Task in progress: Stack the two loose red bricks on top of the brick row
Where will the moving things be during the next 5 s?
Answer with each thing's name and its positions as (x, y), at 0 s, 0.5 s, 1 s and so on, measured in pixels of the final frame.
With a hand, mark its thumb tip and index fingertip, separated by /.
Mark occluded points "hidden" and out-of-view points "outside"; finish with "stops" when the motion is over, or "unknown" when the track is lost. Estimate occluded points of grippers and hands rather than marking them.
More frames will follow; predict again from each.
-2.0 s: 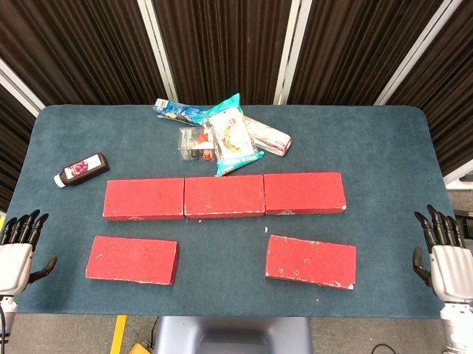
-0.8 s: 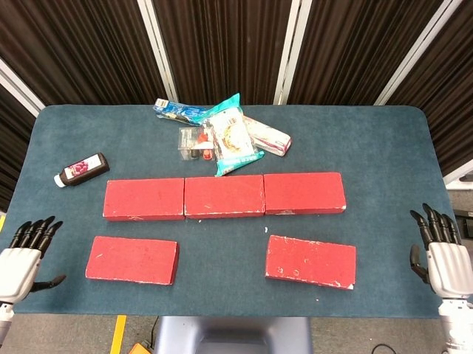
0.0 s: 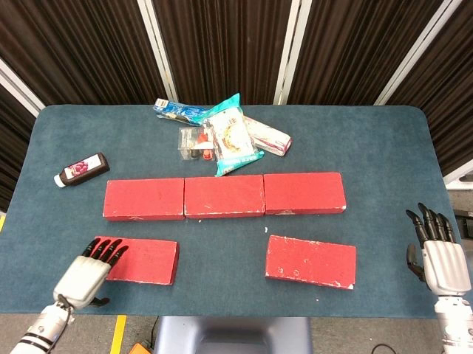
red brick: (132, 260) (132, 260) (132, 260) (132, 260) (132, 260) (132, 260) (132, 258) (132, 257) (125, 254) (111, 247) (127, 223)
left robot hand: (109, 300)/(127, 247) (118, 295)/(136, 243) (128, 290)/(146, 240) (133, 285)/(151, 236) (133, 285)/(150, 236) (132, 285)/(148, 236) (131, 282)/(148, 235) (130, 281)/(147, 234) (125, 278)/(140, 231) (113, 272)/(125, 224) (129, 248)/(143, 198)

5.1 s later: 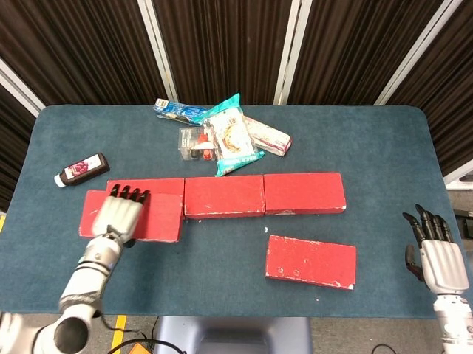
red brick: (132, 217) (180, 200) (174, 192) stops
left robot hand: (134, 242)/(148, 192) (185, 223)/(194, 176) (182, 216)/(188, 168) (182, 217)/(187, 168) (180, 217)/(186, 169) (178, 217)/(184, 170) (176, 217)/(181, 171) (178, 217)/(182, 172) (182, 217)/(187, 173) (182, 219)/(189, 175) (167, 225)/(178, 178)

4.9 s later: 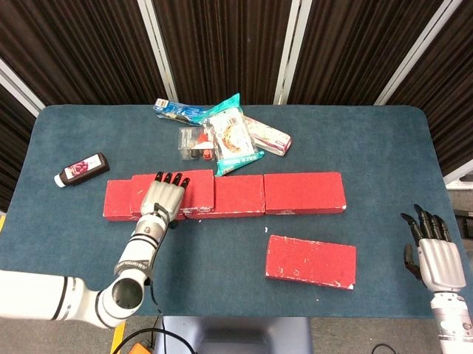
chipped red brick: (310, 262) (310, 262) (310, 262) (310, 262) (310, 262) (310, 262) (311, 262) (311, 261) (311, 260) (308, 255) (302, 241)
left robot hand: (176, 224)/(188, 178) (131, 227)/(138, 178) (50, 264)/(33, 219) (50, 265)/(33, 221) stops
right robot hand: (408, 245)/(401, 214) (404, 245)/(396, 215) (399, 246)/(392, 215) (367, 266)/(363, 215) (333, 277)/(316, 225) (323, 284)/(305, 234) (320, 287)/(303, 236) (321, 286)/(304, 236) (320, 284)/(303, 235) (318, 280)/(302, 231) (312, 266)/(297, 218)

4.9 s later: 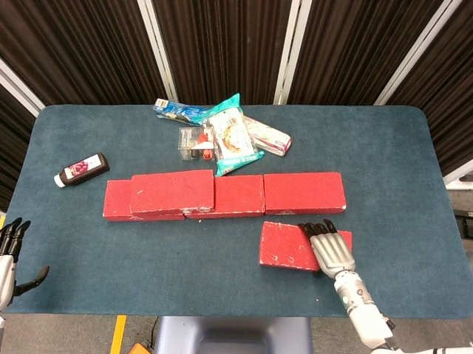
chipped red brick: (305, 248) (290, 213) (270, 191) (264, 192) (262, 190) (260, 190) (257, 191) (256, 191) stops
left robot hand: (49, 267)/(30, 221) (47, 266)/(28, 221) (45, 265)/(26, 221) (44, 265)/(24, 221) (42, 265)/(21, 221) (41, 265)/(19, 221) (39, 265)/(17, 221) stops
right robot hand: (314, 273)/(299, 225) (300, 239)/(286, 190) (278, 213)/(265, 166) (273, 214)/(258, 169) (271, 210)/(255, 167) (270, 211)/(252, 168) (267, 212)/(249, 169) (266, 212)/(247, 169) (264, 212)/(246, 169) stops

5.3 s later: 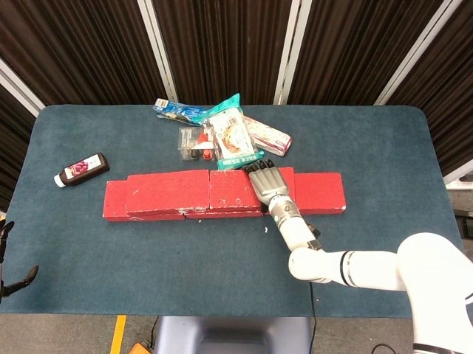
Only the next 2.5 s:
right robot hand: (262, 212)/(243, 168) (262, 212)/(243, 168) (259, 211)/(240, 165) (265, 212)/(246, 164) (311, 226)/(297, 177) (367, 252)/(369, 208)

